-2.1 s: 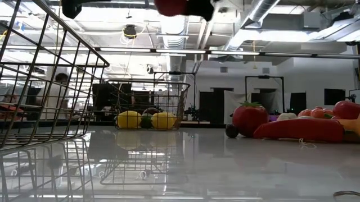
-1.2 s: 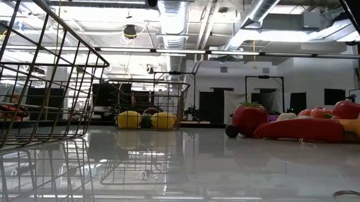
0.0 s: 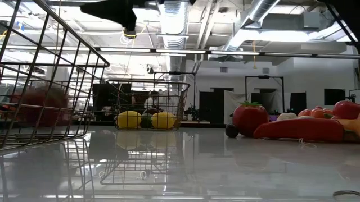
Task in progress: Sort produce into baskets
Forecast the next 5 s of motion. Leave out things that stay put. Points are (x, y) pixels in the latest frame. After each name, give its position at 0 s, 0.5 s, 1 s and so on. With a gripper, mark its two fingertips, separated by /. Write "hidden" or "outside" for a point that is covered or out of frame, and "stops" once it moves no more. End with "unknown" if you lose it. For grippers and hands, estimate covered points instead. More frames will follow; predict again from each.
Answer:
red tomato: (43, 107) hidden hidden (2, 111) (6, 112) stops
red tomato: (250, 120) (250, 120) (253, 119) (261, 119) (219, 65) (152, 11) (89, 2) hidden hidden hidden hidden
robot's left gripper: outside outside outside outside outside outside outside outside outside (135, 10)/outside (146, 17)/(149, 3)
robot's right gripper: outside/(85, 9) (201, 55)/(192, 66) (246, 97)/(237, 103) (253, 131)/(248, 131) (214, 81)/(216, 90) outside/(132, 0) outside outside/(72, 25) (181, 32)/(176, 51) (236, 95)/(231, 104) (266, 120)/(261, 121)

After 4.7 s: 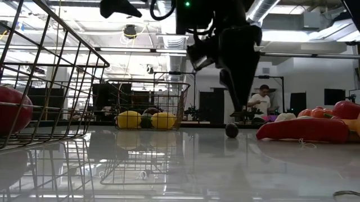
long red pepper: (305, 131) (308, 131) (312, 130) (244, 82) (165, 16) (110, 32) (59, 69) (31, 96) (34, 108) (38, 121) (38, 121)
white garlic bulb: (286, 123) (286, 123) (284, 123) (273, 124) (274, 125) (276, 125) stops
robot's left gripper: (142, 16)/(147, 2) (146, 18)/(149, 3) (148, 15)/outside (139, 1)/outside outside outside outside outside (135, 5)/outside (156, 9)/outside (159, 1)/outside
robot's right gripper: (244, 105)/(241, 112) (288, 130)/(280, 128) (312, 130)/(301, 131) (250, 88)/(247, 94) outside outside outside outside/(89, 18) (199, 44)/(198, 55) (274, 56)/(264, 70) (281, 95)/(284, 98)

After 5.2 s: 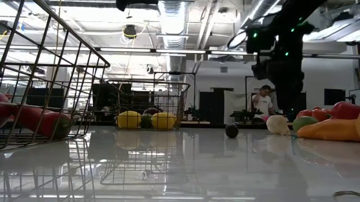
white garlic bulb: (277, 125) (277, 125) (237, 89) (166, 25) hidden hidden hidden hidden hidden hidden hidden
small dark eggplant: (232, 131) (232, 131) (232, 131) (232, 131) (232, 131) (232, 131) (232, 131) (232, 131) (232, 131) (224, 122) (207, 103)
robot's left gripper: (158, 2)/outside (154, 12)/(160, 1) (147, 10)/(154, 3) (132, 3)/outside (120, 8)/outside (115, 1)/outside outside outside outside outside outside
robot's right gripper: (280, 110)/(287, 113) (274, 130)/(280, 130) (244, 103)/(249, 110) (159, 3)/(162, 22) outside outside/(84, 18) (200, 63)/(186, 76) (229, 105)/(215, 109) (241, 102)/(221, 102) (246, 119)/(223, 117) (243, 130)/(226, 128)

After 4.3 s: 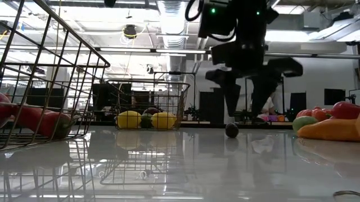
small dark eggplant: (232, 131) (215, 112) (198, 93) (181, 74) hidden hidden (4, 94) hidden hidden hidden hidden
robot's left gripper: outside outside outside outside outside outside outside (122, 2)/outside (121, 4)/outside (124, 10)/outside (127, 12)/outside
robot's right gripper: (253, 118)/(230, 116) (242, 121)/(220, 119) (238, 133)/(229, 132) (180, 71)/(177, 73) outside outside outside (143, 30)/(145, 55) (267, 86)/(259, 100) (327, 98)/(316, 105) outside/(343, 133)

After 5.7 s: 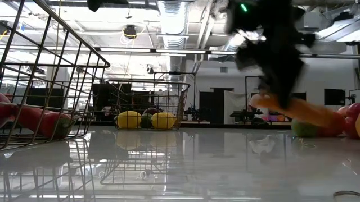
long orange pepper: (296, 110) (164, 6) (111, 8) (43, 73) (13, 119) (10, 124) stops
robot's left gripper: (128, 3)/outside outside outside outside outside outside outside outside outside outside outside
robot's right gripper: (283, 110)/(279, 113) outside outside outside (217, 49)/(205, 63) (250, 71)/(246, 80) (303, 90)/(294, 95) (313, 107)/(294, 109) (300, 110)/(276, 112) (322, 114)/(293, 116) (313, 127)/(287, 125)

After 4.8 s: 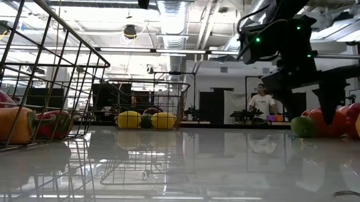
green lime: (303, 127) (303, 127) (306, 127) (311, 127) (311, 127) (319, 127) (302, 117) (228, 65) (170, 47) (156, 70) (152, 92)
robot's right gripper: (331, 123)/(299, 123) (306, 127)/(285, 125) (311, 120)/(291, 122) (313, 118)/(291, 118) (323, 118)/(288, 114) (344, 134)/(306, 130) (333, 132)/(307, 130) (229, 80)/(223, 82) (152, 34)/(161, 43) (142, 62)/(151, 73) (182, 53)/(181, 64)

